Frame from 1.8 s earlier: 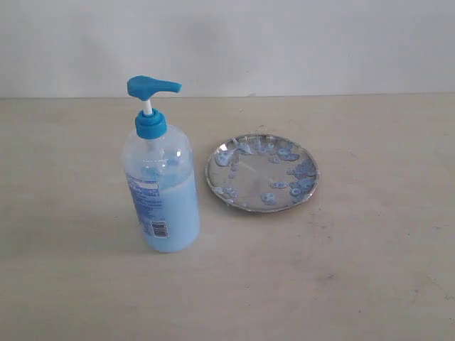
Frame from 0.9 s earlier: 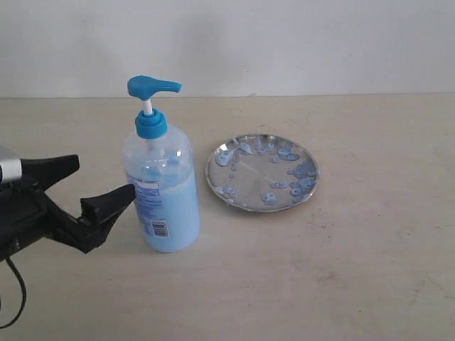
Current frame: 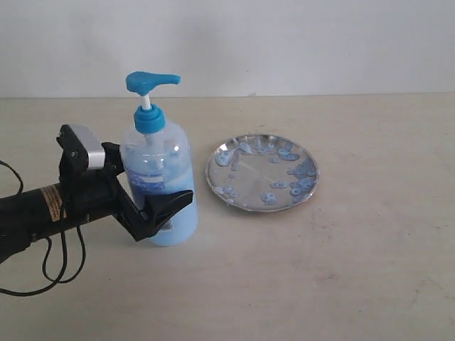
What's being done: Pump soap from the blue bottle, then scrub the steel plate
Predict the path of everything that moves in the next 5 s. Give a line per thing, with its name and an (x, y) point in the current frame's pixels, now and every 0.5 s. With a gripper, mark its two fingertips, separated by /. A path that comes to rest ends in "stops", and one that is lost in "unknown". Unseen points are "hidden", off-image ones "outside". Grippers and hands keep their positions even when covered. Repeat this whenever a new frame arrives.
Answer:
blue soap pump bottle: (159, 165) (154, 152) (163, 136) (172, 125) (179, 121) (181, 122) stops
robot's left gripper: (157, 153)/(191, 194) (161, 149)/(189, 178) (169, 134)/(195, 166) (174, 117)/(199, 148) (183, 117)/(207, 150) (184, 117)/(208, 151) (188, 119)/(210, 154) stops
robot's right gripper: outside outside outside outside outside (158, 9)/(158, 9) (171, 21)/(171, 21) (164, 12)/(164, 12) (193, 79)/(193, 79) (195, 28)/(195, 28) outside

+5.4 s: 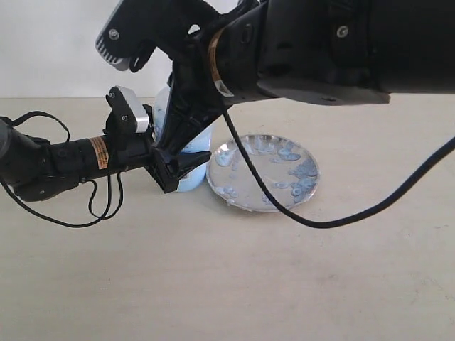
blue soap pump bottle: (183, 124) (183, 124) (183, 124) (183, 124) (183, 124) (183, 124) (183, 124) (182, 124) (174, 120) (168, 117) (169, 119)
robot's left gripper: (188, 119)/(210, 155) (188, 119)/(210, 155) (188, 119)/(210, 155) (188, 119)/(210, 154) (188, 119)/(210, 154) (188, 119)/(210, 154) (188, 119)/(210, 154) (188, 120)/(210, 154) (186, 119)/(209, 153) (170, 117)/(200, 135) (174, 118)/(209, 141)
robot's right gripper: (177, 83)/(177, 83) (177, 80)/(177, 80) (186, 82)/(186, 82) (204, 58)/(204, 58) (170, 33)/(170, 33) (167, 51)/(167, 51) (171, 35)/(171, 35) (173, 47)/(173, 47) (173, 57)/(173, 57) outside (451, 57)/(451, 57)

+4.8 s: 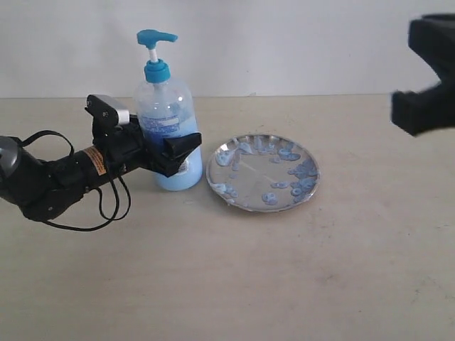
robot's left gripper: (173, 119)/(202, 138) (173, 105)/(209, 137) outside/(116, 11) outside outside outside stops
robot's right gripper: (421, 38)/(421, 38) (453, 57)/(453, 57) outside (342, 42)/(342, 42) (287, 88)/(287, 88) (264, 151)/(264, 151) (290, 103)/(290, 103) (202, 130)/(202, 130) (240, 182)/(240, 182) (314, 127)/(314, 127) outside

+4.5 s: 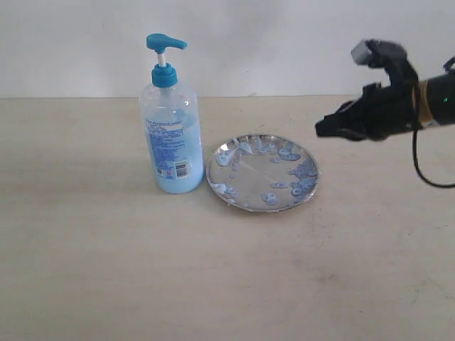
robot's right gripper: (314, 127)/(314, 127) outside outside (316, 6)/(316, 6) (234, 105)/(234, 105) (259, 131)/(259, 131) (239, 181)/(239, 181) (299, 164)/(299, 164) (250, 136)/(250, 136) (294, 150)/(294, 150) (274, 158)/(274, 158)

